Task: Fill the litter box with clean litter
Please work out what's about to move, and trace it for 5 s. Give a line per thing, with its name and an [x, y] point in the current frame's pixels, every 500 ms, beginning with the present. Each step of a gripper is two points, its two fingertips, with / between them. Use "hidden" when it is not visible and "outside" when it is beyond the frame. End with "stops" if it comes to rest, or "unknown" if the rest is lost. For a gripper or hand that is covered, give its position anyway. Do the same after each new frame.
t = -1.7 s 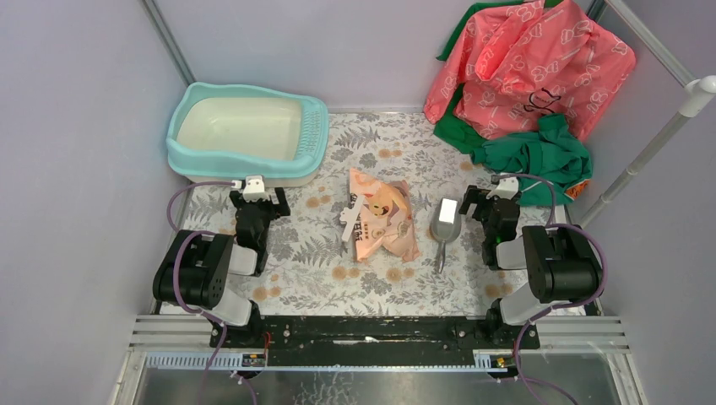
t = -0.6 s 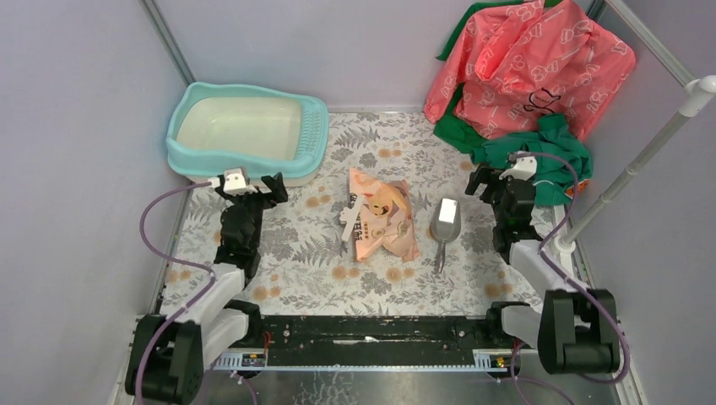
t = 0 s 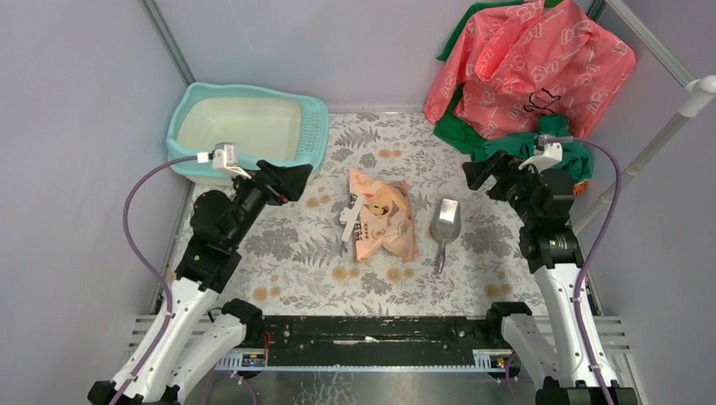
robot's left gripper: [291, 168]/[313, 166] [336, 170]/[350, 165] [328, 166]/[342, 160] [327, 193]/[346, 185] [332, 190]/[352, 181] [346, 180]/[363, 175] [356, 178]/[356, 178] [351, 182]/[351, 182] [350, 185]/[350, 185] stops
robot's right gripper: [465, 164]/[492, 170] [444, 168]/[465, 179] [433, 167]/[453, 175] [400, 201]/[426, 200] [399, 211]/[424, 207] [403, 215]/[428, 211] [403, 218]/[428, 213] [378, 210]/[403, 201] [349, 230]/[371, 216] [348, 231]/[365, 218] [356, 224]/[361, 220]

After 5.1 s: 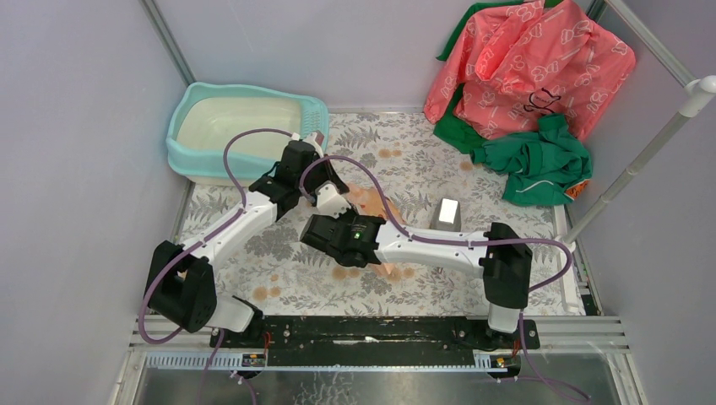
metal scoop: [445, 230] [445, 230] [445, 230] [445, 230] [445, 230] [445, 230] [448, 229] [446, 227] [446, 228] [424, 223] [372, 230]
robot's left gripper: [349, 188]/[349, 188] [347, 189]/[347, 189] [344, 191]/[345, 191] [335, 194]/[345, 191] [325, 197]/[339, 193] [315, 200]/[339, 193] [309, 203]/[333, 195] [309, 203]/[333, 195] [308, 207]/[332, 198] [307, 206]/[330, 196] [277, 190]/[300, 177]
robot's right gripper: [359, 222]/[360, 221] [378, 197]/[378, 197] [402, 165]/[403, 165] [389, 164]/[412, 162] [399, 222]/[424, 217] [428, 229]/[453, 229] [436, 228]/[441, 228] [436, 223]/[441, 223] [435, 227]/[446, 226] [444, 222]/[444, 222] [351, 223]/[351, 223]

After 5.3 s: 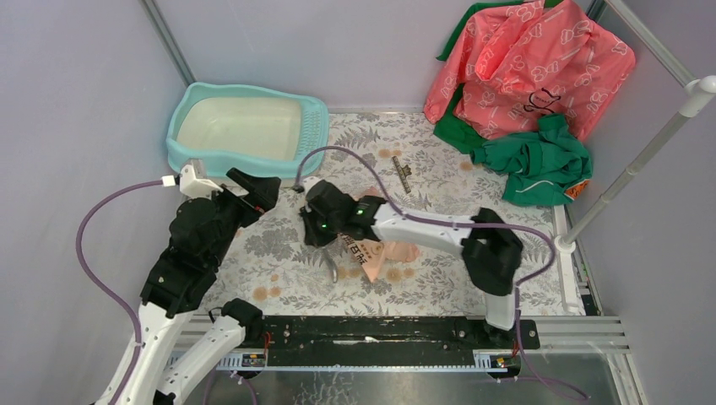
orange litter bag: [371, 232] [371, 232] [370, 232] [369, 232] [369, 232] [369, 232] [369, 231] [374, 223] [382, 213] [383, 218] [378, 226]
metal scoop: [321, 242] [304, 242] [290, 243] stops
robot's left gripper: [256, 194]/[279, 179] [260, 201]/[284, 186] [264, 202]/[289, 187] [270, 201]/[296, 187] [276, 200]/[302, 187] [278, 202]/[303, 189] [279, 206]/[304, 193] [280, 206]/[306, 194] [296, 206]/[320, 195] [312, 202]/[331, 187] [318, 205]/[335, 189]
robot's right gripper: [308, 241]/[308, 241] [280, 243]/[283, 242] [293, 254]/[310, 242] [346, 264]/[365, 250] [369, 273]/[389, 265] [358, 274]/[378, 269] [359, 269]/[370, 267] [382, 241]/[382, 241] [395, 223]/[395, 223] [394, 235]/[394, 235] [391, 250]/[391, 250]

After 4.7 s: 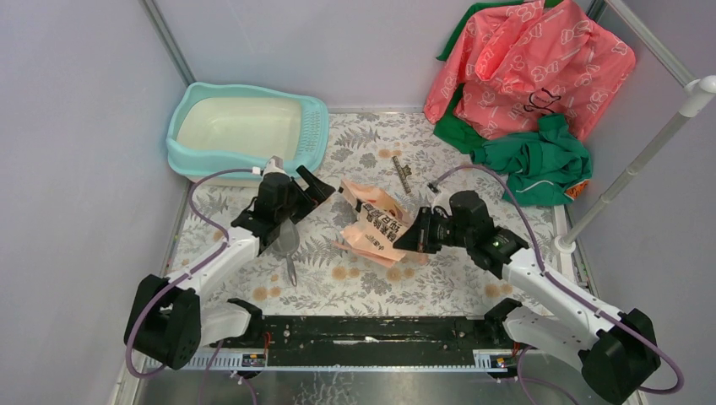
orange litter bag: [380, 224] [377, 229] [375, 231] [374, 233] [373, 238] [373, 244] [372, 245] [371, 245] [367, 235] [378, 227] [398, 222]
robot's left gripper: [315, 204]/[333, 188] [320, 204]/[336, 187] [328, 203]/[342, 185] [334, 198]/[346, 179] [338, 196]/[346, 183] [335, 198]/[343, 183] [331, 200]/[340, 186] [327, 203]/[337, 189] [319, 206]/[329, 191] [330, 200]/[344, 188] [356, 199]/[371, 189]
robot's right gripper: [394, 244]/[394, 244] [389, 252]/[389, 252] [388, 255]/[388, 255] [388, 256]/[388, 256] [386, 258]/[390, 259] [387, 255]/[393, 256] [392, 262]/[407, 267] [394, 259]/[409, 275] [389, 237]/[398, 257] [403, 228]/[405, 235] [426, 221]/[427, 226]

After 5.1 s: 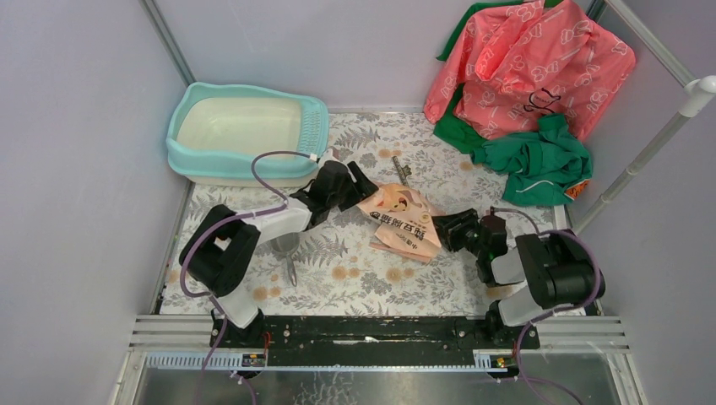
robot's left gripper: [360, 196]/[375, 186] [354, 196]/[371, 186] [339, 197]/[360, 184] [332, 203]/[353, 190] [327, 205]/[349, 192] [327, 219]/[347, 204] [342, 217]/[355, 198] [347, 217]/[356, 197] [349, 211]/[355, 191] [347, 203]/[352, 191] [354, 197]/[356, 193]
robot's right gripper: [431, 217]/[433, 227] [437, 215]/[452, 227] [429, 235]/[446, 243] [407, 248]/[424, 251] [418, 236]/[418, 236] [410, 238]/[410, 238] [409, 240]/[409, 240] [410, 240]/[410, 240] [410, 240]/[410, 240] [413, 243]/[413, 243] [415, 243]/[415, 243]

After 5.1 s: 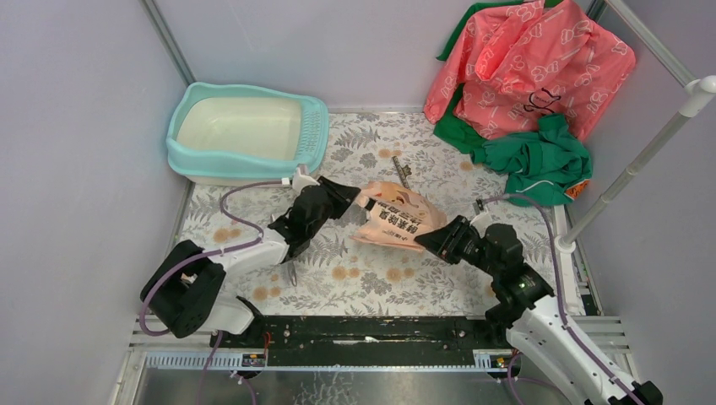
robot's left gripper: [356, 192]/[358, 189] [360, 186]/[364, 184] [363, 188]/[368, 185] [362, 192]/[369, 189] [366, 193]/[370, 191] [367, 196]/[371, 194] [369, 196]/[372, 195] [369, 197]/[372, 195] [363, 197]/[376, 192] [358, 193]/[371, 188] [355, 191]/[369, 185]
robot's right gripper: [415, 238]/[418, 241] [418, 226]/[431, 226] [423, 222]/[435, 219] [407, 216]/[418, 211] [383, 204]/[394, 197] [372, 208]/[382, 199] [371, 207]/[383, 198] [371, 203]/[380, 197] [374, 200]/[380, 196] [368, 200]/[379, 193] [368, 199]/[379, 192]

